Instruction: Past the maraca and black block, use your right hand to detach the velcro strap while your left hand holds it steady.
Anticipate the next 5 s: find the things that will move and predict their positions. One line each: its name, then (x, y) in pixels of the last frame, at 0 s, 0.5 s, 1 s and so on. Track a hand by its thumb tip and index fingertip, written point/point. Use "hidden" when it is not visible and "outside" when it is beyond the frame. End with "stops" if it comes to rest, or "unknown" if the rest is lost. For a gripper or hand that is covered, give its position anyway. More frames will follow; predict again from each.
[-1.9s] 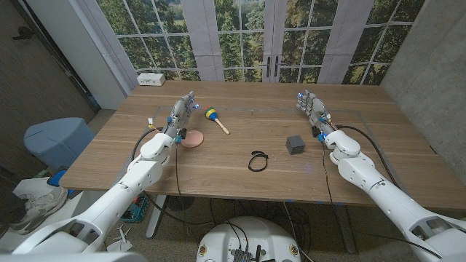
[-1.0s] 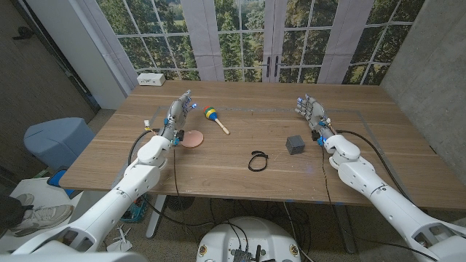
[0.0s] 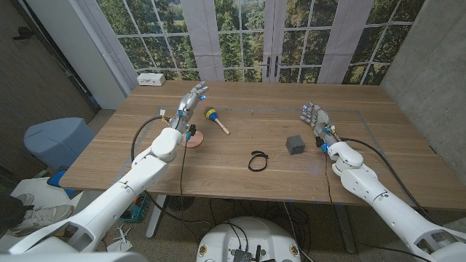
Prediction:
left robot hand: (205, 97)/(204, 82) (214, 92)/(211, 81) (222, 89)/(218, 81) (228, 92)/(224, 83) (233, 96)/(229, 86) (239, 102)/(235, 90) (247, 110)/(242, 98) (254, 118)/(248, 104) (254, 125)/(249, 112) (252, 132)/(248, 119) (250, 136)/(247, 126)
right robot hand: (304, 107)/(311, 103) (306, 109)/(313, 104) (308, 110)/(315, 106) (310, 111)/(316, 108) (311, 112)/(318, 109) (312, 114)/(320, 112) (315, 116)/(323, 115) (318, 119)/(326, 118) (321, 120)/(330, 120) stops

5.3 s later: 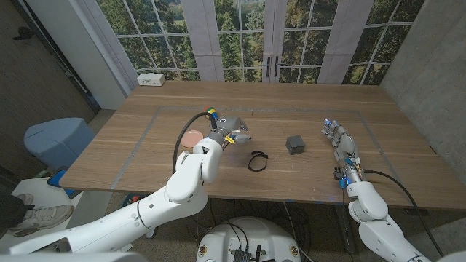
black velcro strap: (258, 161) (258, 161) (258, 161) (258, 161) (258, 161) (257, 161) (256, 160) (256, 160) (253, 159) (250, 158) (248, 158)
left robot hand: (250, 138)/(246, 130) (250, 144)/(246, 137) (250, 150)/(245, 144) (249, 154)/(246, 148) (249, 157)/(248, 151) (249, 159)/(249, 152) (250, 161)/(251, 154) (250, 162)/(251, 154) (249, 160)/(250, 154) (249, 158)/(247, 152) (250, 156)/(246, 150)
right robot hand: (326, 121)/(334, 122) (329, 122)/(338, 123) (332, 124)/(341, 125) (334, 126)/(343, 126) (336, 127)/(345, 128) (337, 129)/(348, 130) stops

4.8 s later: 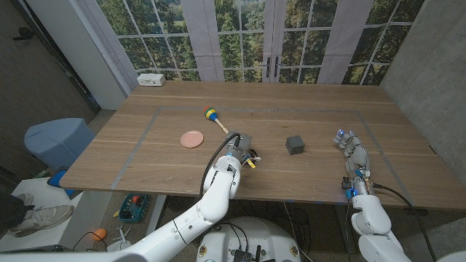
left robot hand: (250, 156)/(246, 151) (250, 155)/(245, 149) (251, 153)/(245, 147) (251, 150)/(245, 144) (248, 152)/(242, 145) (246, 153)/(241, 147) (243, 154)/(239, 148) stops

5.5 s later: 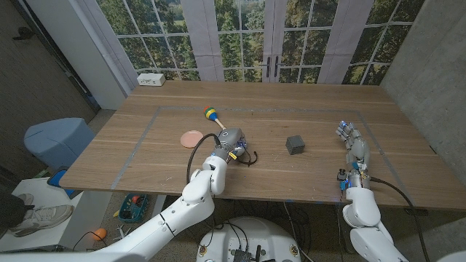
black velcro strap: (246, 157) (248, 147) (250, 136) (253, 126) (256, 118) (259, 111) (262, 106) (266, 101) (272, 101) (276, 102) (281, 103)
left robot hand: (242, 151)/(245, 146) (242, 142)/(244, 137) (242, 133)/(244, 128) (243, 125)/(245, 120) (248, 119)/(250, 114) (253, 113)/(254, 108) (258, 109)/(258, 104) (262, 105)/(262, 101) (268, 105)/(267, 101) (273, 107)/(273, 102) (278, 107)/(277, 103)
right robot hand: (341, 123)/(350, 123) (340, 120)/(346, 120) (338, 118)/(342, 116) (336, 116)/(338, 114) (331, 117)/(333, 115) (323, 118)/(324, 115) (317, 117)/(316, 113) (311, 116)/(310, 112) (308, 117)/(306, 111) (307, 118)/(303, 111) (306, 118)/(301, 111)

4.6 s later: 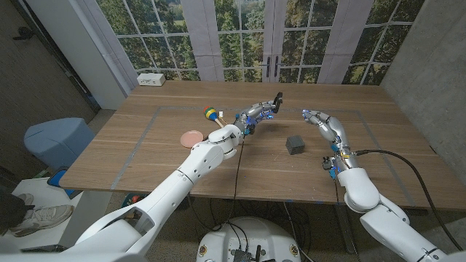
black velcro strap: (277, 103) (282, 103) (286, 103) (289, 105) (291, 106) (290, 107) stops
left robot hand: (275, 107)/(274, 103) (279, 108)/(278, 103) (282, 108)/(282, 103) (285, 108)/(285, 104) (287, 109)/(286, 105) (286, 110)/(287, 106) (285, 111)/(287, 107) (285, 112)/(287, 108) (284, 112)/(287, 107) (282, 110)/(286, 104) (281, 109)/(285, 103)
right robot hand: (307, 119)/(303, 111) (305, 118)/(301, 111) (304, 117)/(299, 110) (301, 116)/(296, 109) (296, 114)/(292, 108) (290, 113)/(289, 108) (289, 114)/(289, 108) stops

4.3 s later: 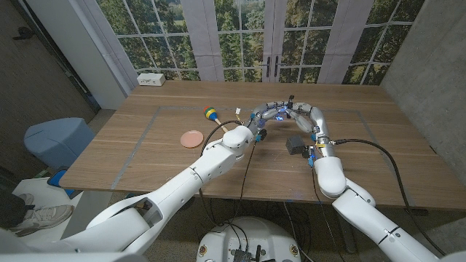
black velcro strap: (290, 106) (288, 107) (286, 107) (285, 107) (285, 108) (283, 108) (281, 107) (280, 109) (278, 111) (290, 119) (291, 114)
left robot hand: (282, 111)/(287, 104) (281, 110)/(286, 103) (280, 109)/(284, 103) (280, 108)/(284, 103) (278, 106)/(284, 102) (275, 105)/(280, 100) (273, 103)/(277, 98) (271, 102)/(274, 96) (268, 100)/(271, 94) (266, 99)/(270, 92) (264, 97)/(268, 90)
right robot hand: (288, 111)/(290, 106) (287, 111)/(289, 106) (286, 111)/(287, 106) (285, 111)/(287, 107) (285, 113)/(287, 109) (284, 115)/(285, 111) (284, 116)/(285, 113) (284, 117)/(285, 113) (284, 118)/(284, 114) (287, 117)/(287, 113) (290, 115)/(291, 111)

